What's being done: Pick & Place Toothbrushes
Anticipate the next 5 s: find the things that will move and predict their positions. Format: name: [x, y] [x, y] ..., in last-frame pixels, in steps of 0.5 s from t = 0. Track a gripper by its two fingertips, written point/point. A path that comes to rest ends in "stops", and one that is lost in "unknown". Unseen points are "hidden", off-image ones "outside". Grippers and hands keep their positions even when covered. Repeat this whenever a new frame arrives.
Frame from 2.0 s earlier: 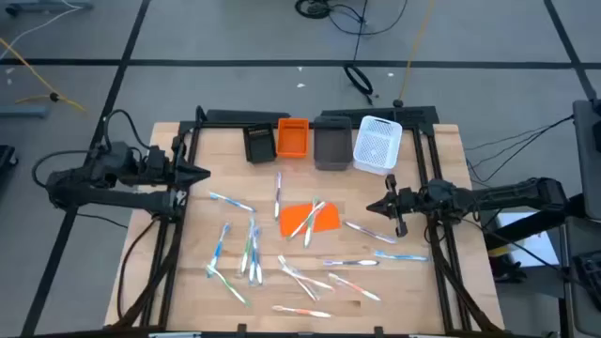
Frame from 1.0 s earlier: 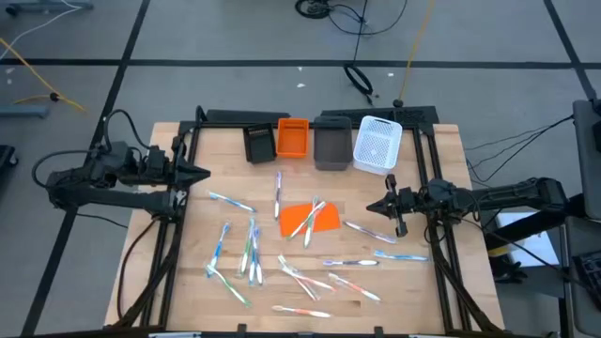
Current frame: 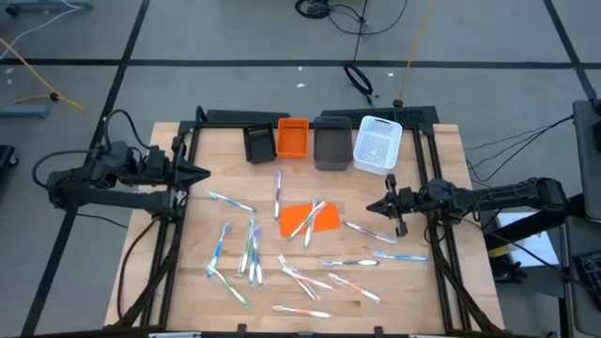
purple wrapped toothbrush: [370, 232] [370, 232] [370, 232] [370, 232] [370, 232] [370, 232] [368, 231] [365, 230] [350, 217] [334, 193] [330, 177]
robot's left gripper: [215, 173]/[214, 175] [215, 173]/[214, 175] [215, 173]/[214, 175] [213, 171]/[213, 173] [213, 170]/[213, 172] [219, 172]/[219, 174] [231, 176]/[231, 177] [240, 179]/[240, 181] [246, 180]/[246, 182] [262, 180]/[262, 182] [291, 177]/[292, 180]
robot's right gripper: [366, 209]/[366, 209] [367, 209]/[367, 209] [366, 208]/[366, 208] [362, 203]/[362, 201] [359, 217]/[360, 211] [358, 229]/[359, 223] [359, 232]/[360, 226] [358, 232]/[358, 231] [340, 215]/[340, 215] [325, 185]/[325, 185] [325, 172]/[325, 172]

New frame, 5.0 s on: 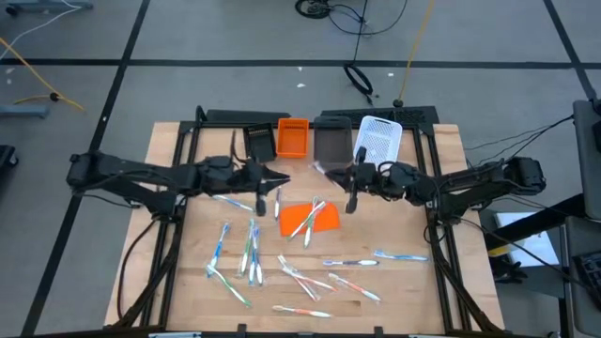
purple wrapped toothbrush: [330, 177] [331, 175] [332, 173] [332, 173] [331, 172] [329, 172] [319, 166] [296, 151] [273, 135] [258, 122] [260, 131]
robot's left gripper: [291, 177]/[292, 180] [306, 168]/[310, 185] [317, 165]/[322, 180] [336, 171]/[339, 186] [336, 172]/[339, 184] [337, 177]/[338, 178] [335, 177]/[335, 177] [304, 154]/[304, 154] [275, 127]/[276, 128] [263, 121]/[263, 121] [262, 131]/[263, 132]
robot's right gripper: [325, 172]/[325, 172] [325, 170]/[325, 170] [326, 167]/[326, 167] [326, 167]/[326, 167] [326, 167]/[326, 167] [326, 167]/[326, 167] [327, 166]/[327, 164] [327, 173]/[331, 161] [327, 178]/[331, 167] [327, 186]/[329, 174] [327, 186]/[329, 175]

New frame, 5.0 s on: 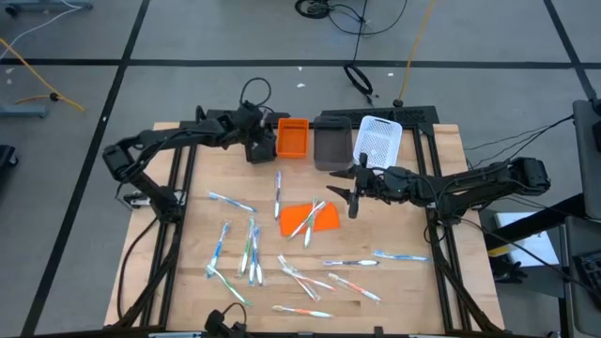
robot's left gripper: [262, 131]/[263, 132] [257, 138]/[259, 139] [255, 140]/[258, 141] [254, 140]/[258, 141] [253, 138]/[258, 140] [267, 157]/[271, 159] [276, 180]/[279, 183] [273, 184]/[282, 191] [271, 189]/[281, 197] [271, 199]/[281, 206] [274, 199]/[275, 200]

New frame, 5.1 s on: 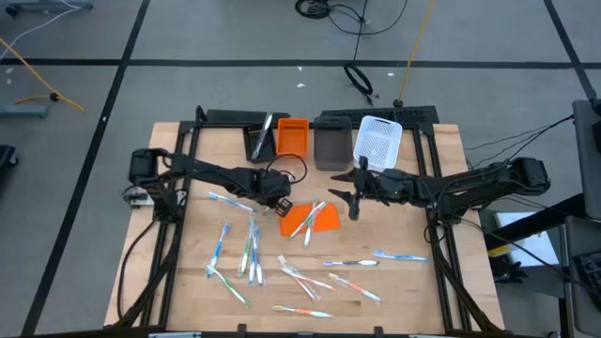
purple wrapped toothbrush: [279, 194] [312, 184] [316, 183] [317, 183] [318, 183] [320, 181] [321, 175] [318, 167] [312, 164] [306, 167] [305, 167]
robot's left gripper: [276, 198]/[277, 198] [310, 190]/[310, 191] [316, 188]/[317, 189] [317, 188]/[318, 188] [317, 187]/[318, 189] [316, 184]/[318, 189] [311, 178]/[316, 194] [306, 177]/[312, 192] [305, 175]/[311, 190] [302, 167]/[310, 181] [306, 173]/[307, 174]
robot's right gripper: [329, 189]/[331, 179] [327, 190]/[329, 179] [327, 186]/[329, 175] [327, 182]/[328, 171] [312, 183]/[312, 181] [312, 184]/[312, 183] [316, 173]/[317, 173] [310, 168]/[311, 167] [303, 165]/[303, 165] [297, 167]/[297, 166] [297, 169]/[297, 168]

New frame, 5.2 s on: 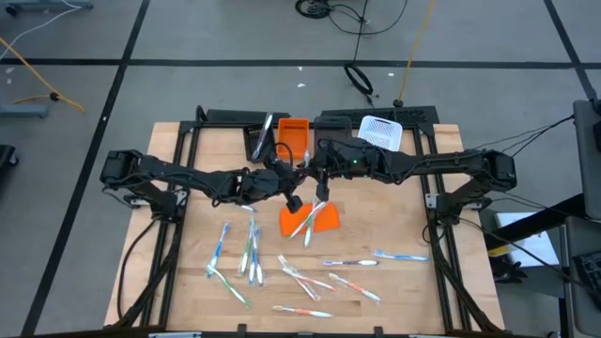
purple wrapped toothbrush: [305, 167] [300, 167] [269, 143] [263, 124] [265, 127] [266, 129] [266, 133] stops
robot's left gripper: [306, 174]/[306, 174] [301, 171]/[301, 171] [275, 151]/[275, 151] [262, 135]/[262, 135] [260, 139]/[260, 139] [259, 144]/[260, 145] [257, 150]/[257, 150] [255, 148]/[261, 150] [255, 141]/[264, 146] [268, 151]/[275, 157] [278, 168]/[283, 176]
robot's right gripper: [297, 170]/[298, 167] [298, 175]/[300, 166] [301, 180]/[303, 168] [303, 193]/[304, 181] [302, 194]/[304, 183] [303, 194]/[304, 183] [303, 195]/[304, 183] [303, 195]/[304, 183] [303, 195]/[305, 184] [311, 206]/[311, 194] [318, 213]/[318, 202]

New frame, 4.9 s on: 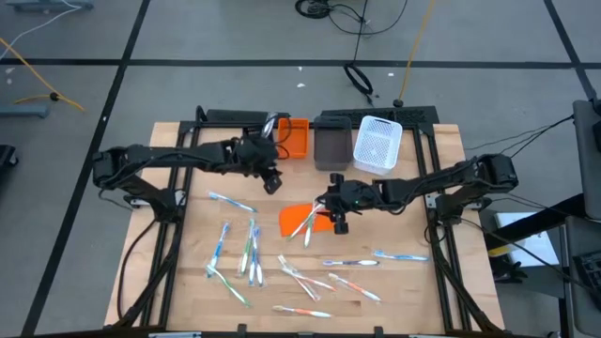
green wrapped toothbrush: [306, 221] [305, 221] [304, 218] [304, 210] [308, 196] [315, 183] [314, 172] [312, 167] [312, 166] stops
robot's left gripper: [276, 166]/[281, 174] [283, 173]/[287, 182] [282, 173]/[287, 182] [283, 173]/[287, 182] [289, 169]/[293, 178] [301, 166]/[305, 176] [305, 165]/[308, 175] [314, 160]/[317, 171] [315, 164]/[315, 165] [315, 165]/[315, 165] [308, 153]/[308, 153]
robot's right gripper: [316, 212]/[316, 201] [317, 217]/[316, 206] [316, 214]/[316, 210] [316, 210]/[316, 210] [322, 194]/[322, 194] [328, 177]/[328, 177] [337, 167]/[337, 167] [328, 165]/[328, 165] [328, 163]/[328, 163] [327, 164]/[328, 163] [326, 169]/[330, 158]

